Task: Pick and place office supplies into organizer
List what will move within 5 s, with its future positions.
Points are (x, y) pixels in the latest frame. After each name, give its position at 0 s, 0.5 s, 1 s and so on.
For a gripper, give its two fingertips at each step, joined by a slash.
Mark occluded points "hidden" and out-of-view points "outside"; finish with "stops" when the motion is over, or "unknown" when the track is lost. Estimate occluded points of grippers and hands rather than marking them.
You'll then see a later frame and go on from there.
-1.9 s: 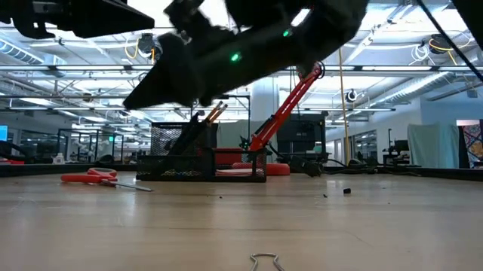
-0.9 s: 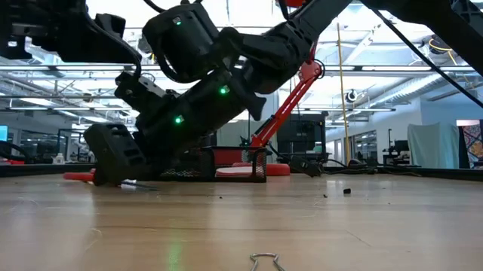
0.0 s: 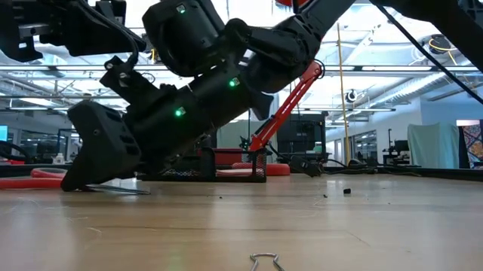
red-handled scissors: (60, 182) (60, 182) (60, 182) (60, 182) (60, 182) (60, 182) (60, 182) (59, 182) (56, 182) (50, 182) (98, 95)
robot's left gripper: (146, 44)/(144, 45) (147, 41)/(145, 42) (148, 37)/(147, 38) (148, 11)/(147, 11) (134, 32)/(132, 32) (108, 49)/(105, 49) (62, 116)/(36, 114) (89, 175)/(34, 186) (67, 200)/(27, 208) (61, 188)/(42, 193) (113, 99)/(101, 103)
robot's right gripper: (100, 226)/(115, 218) (85, 183)/(105, 179) (67, 127)/(98, 135) (80, 153)/(107, 154) (78, 140)/(104, 139) (110, 35)/(119, 41) (164, 10)/(164, 10) outside (186, 1)/(186, 2) stops

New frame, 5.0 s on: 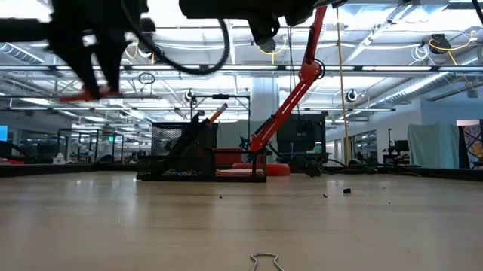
red-handled scissors: (98, 95) (133, 119) (168, 143) (174, 169) stops
robot's left gripper: (113, 99)/(101, 103) (140, 76)/(133, 79) (161, 93)/(160, 93) (155, 78)/(155, 79) (146, 68)/(145, 69) (180, 24)/(180, 23) (212, 58)/(216, 52) (205, 95)/(212, 89) (199, 140)/(208, 137) (175, 147)/(184, 147) (172, 164)/(182, 165)
robot's right gripper: (186, 3)/(186, 4) (206, 8)/(206, 9) (211, 21)/(210, 22) (227, 70)/(227, 70) (224, 55)/(224, 55) (226, 47)/(226, 48) (226, 48)/(226, 49) (240, 78)/(239, 78) (247, 97)/(246, 97) (254, 109)/(254, 109) (251, 101)/(250, 101)

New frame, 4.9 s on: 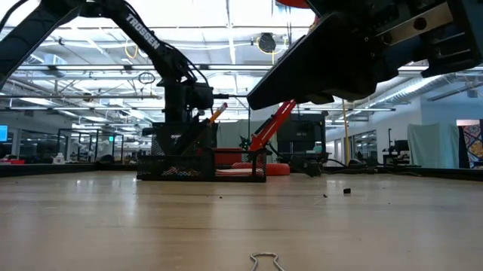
robot's left gripper: (173, 163)/(182, 164) (161, 165)/(171, 167) (160, 172)/(169, 175) (178, 162)/(187, 162) (183, 124)/(183, 124) (166, 133)/(157, 132) (174, 137)/(164, 136) (194, 150)/(185, 151) (176, 158)/(167, 157) (182, 158)/(172, 158) (184, 163)/(174, 163)
robot's right gripper: (249, 98)/(249, 99) (258, 115)/(258, 116) (258, 115)/(257, 115) (257, 114)/(256, 114) (255, 118)/(255, 118) (248, 136)/(248, 137) (254, 127)/(254, 127) (257, 130)/(256, 130) (258, 133)/(258, 134) stops

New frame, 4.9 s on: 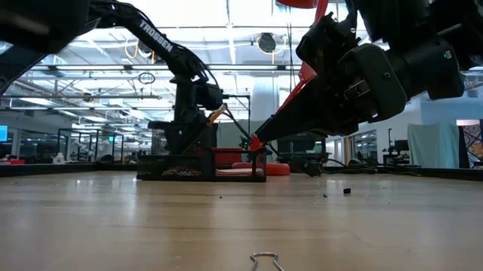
red-handled scissors: (174, 169) (174, 169) (174, 169) (180, 162) (193, 130) (195, 85) (200, 63) (213, 54) (224, 55) stops
robot's left gripper: (185, 160)/(175, 160) (181, 174)/(171, 174) (180, 175)/(176, 175) (179, 161)/(178, 162) (187, 125)/(186, 126) (187, 82)/(187, 82) (194, 63)/(193, 63) (204, 51)/(203, 51) (217, 54)/(215, 55) stops
robot's right gripper: (258, 134)/(258, 134) (261, 139)/(261, 139) (260, 138)/(259, 138) (258, 135)/(258, 136) (258, 134)/(258, 134) (251, 103)/(254, 107) (253, 42)/(266, 50) (240, 33)/(254, 46) (229, 49)/(242, 61) (228, 54)/(238, 61) (234, 59)/(234, 60)

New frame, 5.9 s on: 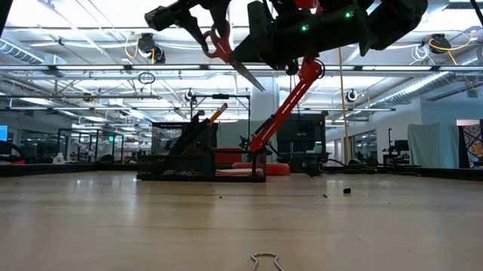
red-handled scissors: (228, 54) (227, 54) (225, 54) (225, 83) (225, 119) (269, 148) (325, 181) stops
robot's left gripper: (224, 39)/(208, 49) (219, 37)/(203, 48) (213, 43)/(195, 53) (212, 55)/(190, 66) (208, 58)/(189, 70) (171, 46)/(163, 52) (116, 34)/(116, 34) (148, 79)/(146, 79) (161, 101)/(159, 102) (157, 112)/(156, 112) (156, 113)/(152, 114)
robot's right gripper: (232, 55)/(233, 56) (232, 55)/(233, 55) (231, 52)/(231, 53) (224, 34)/(224, 35) (225, 41)/(226, 41) (230, 55)/(230, 55) (284, 94)/(284, 94) (307, 125)/(303, 125) (321, 170)/(310, 160) (316, 197)/(306, 176) (329, 190)/(319, 171)

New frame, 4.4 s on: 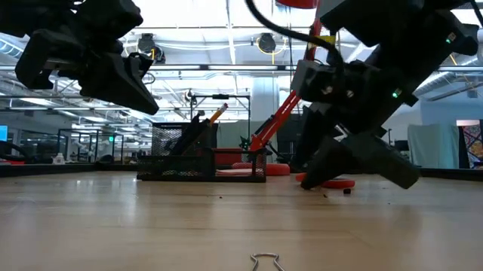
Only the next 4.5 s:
red-handled scissors: (325, 181) (325, 181) (319, 171) (311, 160) (291, 124) (227, 36) (199, 44) (192, 77) (186, 89) (195, 103)
robot's left gripper: (159, 110)/(157, 111) (155, 113)/(152, 114) (156, 113)/(152, 114) (156, 113)/(152, 114) (151, 117)/(147, 118) (116, 120)/(110, 122) (59, 99)/(49, 101) (57, 104)/(47, 107) stops
robot's right gripper: (309, 190)/(300, 170) (332, 190)/(322, 172) (316, 189)/(310, 173) (316, 185)/(314, 182) (271, 112)/(271, 110) outside (207, 7)/(209, 9) (200, 40)/(202, 41) (196, 56)/(197, 57) (207, 62)/(208, 64)

